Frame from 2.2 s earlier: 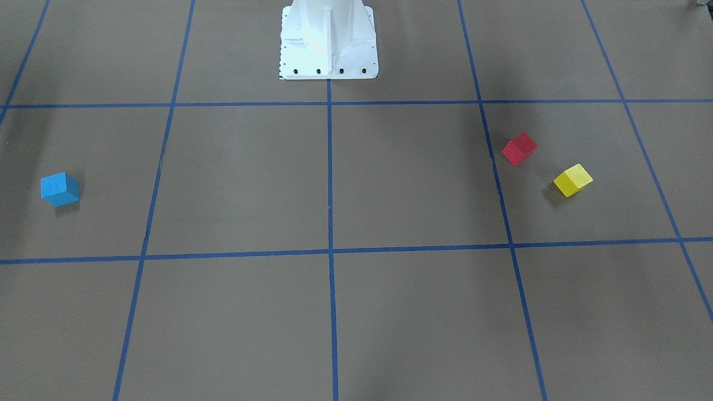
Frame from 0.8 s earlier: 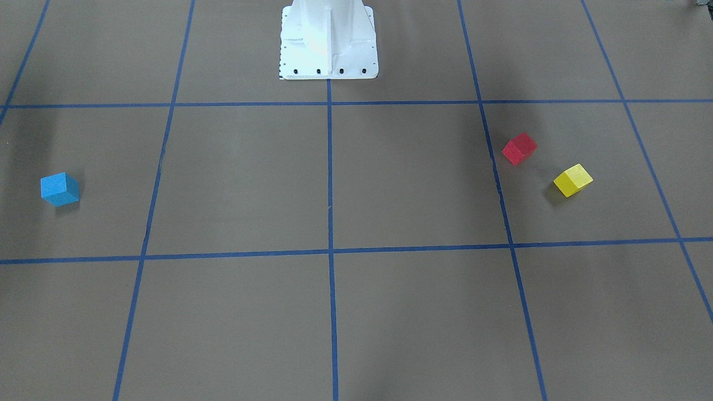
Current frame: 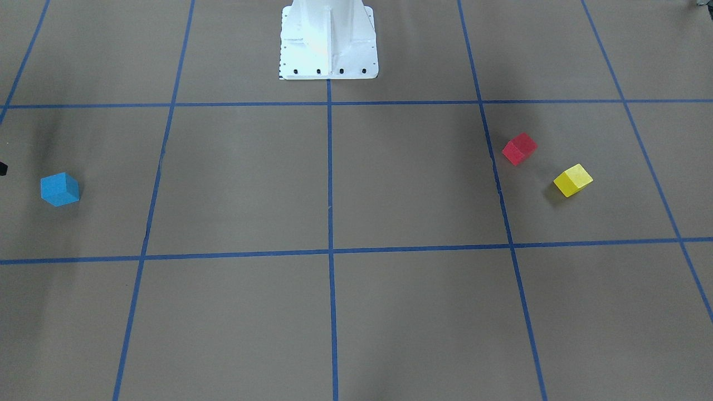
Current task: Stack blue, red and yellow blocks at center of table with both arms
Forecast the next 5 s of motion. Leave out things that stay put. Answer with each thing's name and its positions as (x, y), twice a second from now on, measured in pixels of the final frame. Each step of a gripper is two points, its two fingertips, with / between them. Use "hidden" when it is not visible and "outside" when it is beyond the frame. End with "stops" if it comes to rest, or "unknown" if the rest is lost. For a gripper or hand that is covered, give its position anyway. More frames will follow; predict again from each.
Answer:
blue block: (60, 189) (60, 189) (60, 189) (60, 189) (62, 189) (64, 189) (148, 200) (276, 207) (297, 203) (318, 199) (332, 196)
robot's right gripper: (26, 175)/outside (60, 173)/(19, 184) (74, 175)/(34, 186) (76, 180)/(35, 191) (78, 189)/(48, 198) (78, 189)/(54, 197) (160, 204)/(133, 212) (288, 210)/(262, 213) (337, 206)/(313, 206) (339, 205)/(317, 205) (344, 200)/(320, 200)

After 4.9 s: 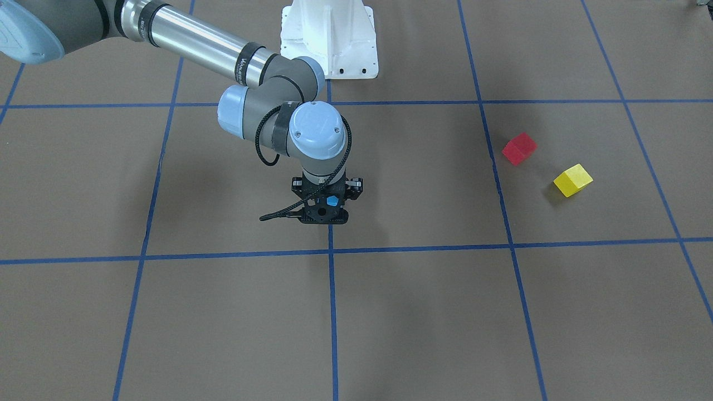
red block: (519, 148) (519, 148) (519, 148) (519, 148) (519, 148) (519, 148) (518, 148) (505, 141) (491, 134) (461, 137) (404, 155)
robot's left gripper: outside outside outside/(695, 119) (620, 126)/(583, 134) (561, 133)/(530, 147) (543, 143)/(513, 157) (540, 148)/(510, 162) (532, 153)/(512, 162) (525, 137)/(506, 143) (455, 144)/(432, 146) (362, 169)/(338, 168)
robot's right gripper: (342, 202)/(319, 201) (354, 197)/(315, 198) (324, 197)/(281, 199) (234, 204)/(186, 211) (181, 212)/(131, 222) (175, 213)/(125, 223) (175, 213)/(124, 223) (174, 213)/(124, 223) (171, 214)/(120, 224) (135, 221)/(82, 231) (72, 220)/(18, 230)

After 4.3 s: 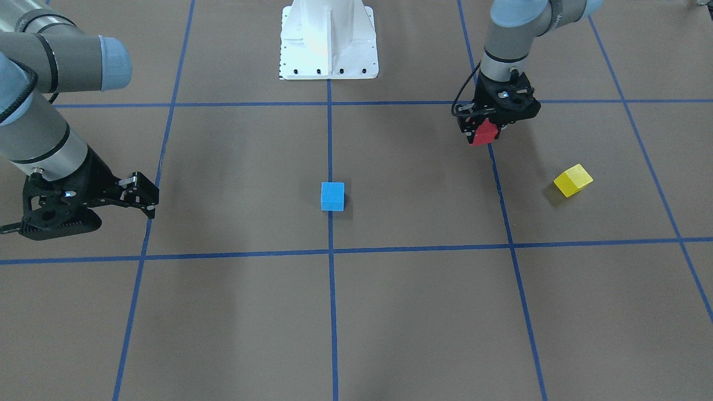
red block: (482, 130) (425, 148) (368, 166) (328, 179) (328, 183) (329, 184) (330, 185) (331, 185) (332, 186) hidden (334, 187)
robot's left gripper: (494, 139)/(472, 143) (385, 157)/(361, 158) (344, 186)/(320, 184) (341, 192)/(318, 190) (338, 198)/(315, 196) (340, 198)/(317, 197) (341, 196)/(318, 194) (344, 199)/(320, 197) (346, 199)/(323, 198) (346, 199)/(323, 198) (352, 194)/(311, 193)
robot's right gripper: (153, 218)/(101, 227) (96, 222)/(42, 232) (46, 217)/outside stops

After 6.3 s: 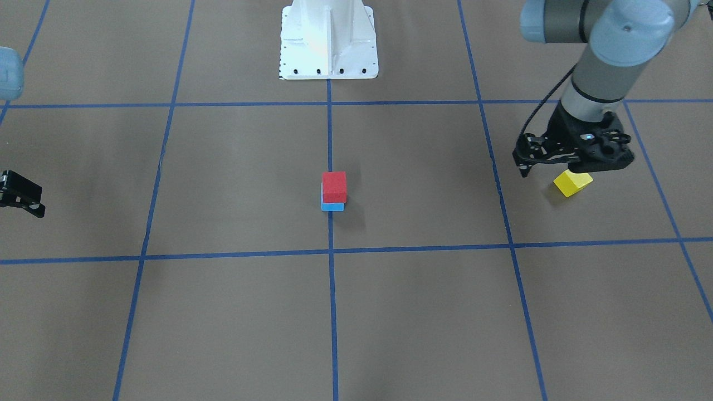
yellow block: (573, 180) (573, 180) (573, 180) (573, 180) (573, 180) (570, 179) (554, 168) (513, 159) (411, 160) (378, 166) (346, 172)
robot's left gripper: (597, 170)/(555, 177) (620, 179)/(587, 193) (619, 183)/(587, 198) (602, 181)/(570, 195) (598, 179)/(567, 192) (589, 177)/(558, 189) (576, 170)/(557, 177) (534, 162)/(510, 165) (411, 161)/(386, 161) (349, 170)/(323, 169) (339, 178)/(314, 178)
robot's right gripper: (41, 217)/outside (41, 217)/outside (41, 218)/outside (40, 218)/outside (39, 217)/outside (39, 216)/outside (39, 216)/outside (35, 216)/outside (28, 217)/outside stops

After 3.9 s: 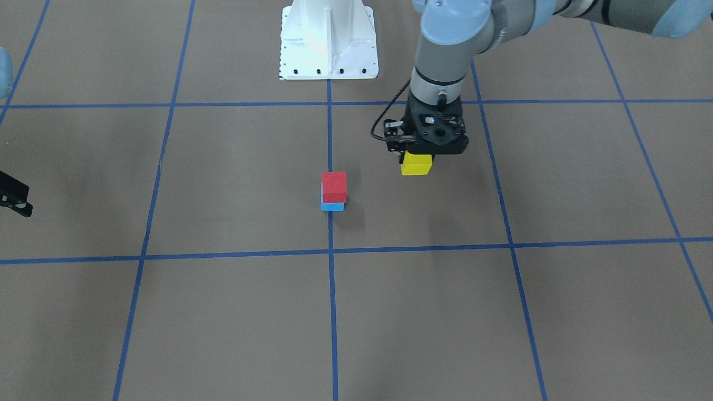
yellow block: (417, 159) (384, 165) (351, 171) (329, 175) stops
robot's left gripper: (430, 162)/(405, 162) (355, 167)/(330, 166) (339, 177)/(314, 177) (342, 179)/(317, 180) (343, 178)/(319, 178) (343, 176)/(319, 177) (344, 175)/(315, 175) (351, 172)/(308, 173) (370, 145)/(321, 144) (538, 128)/(488, 122) outside/(660, 116)
robot's right gripper: (28, 217)/outside (26, 217)/outside (25, 216)/outside (26, 216)/outside (26, 217)/outside (26, 217)/outside (26, 217)/outside (26, 217)/outside (4, 217)/outside outside outside

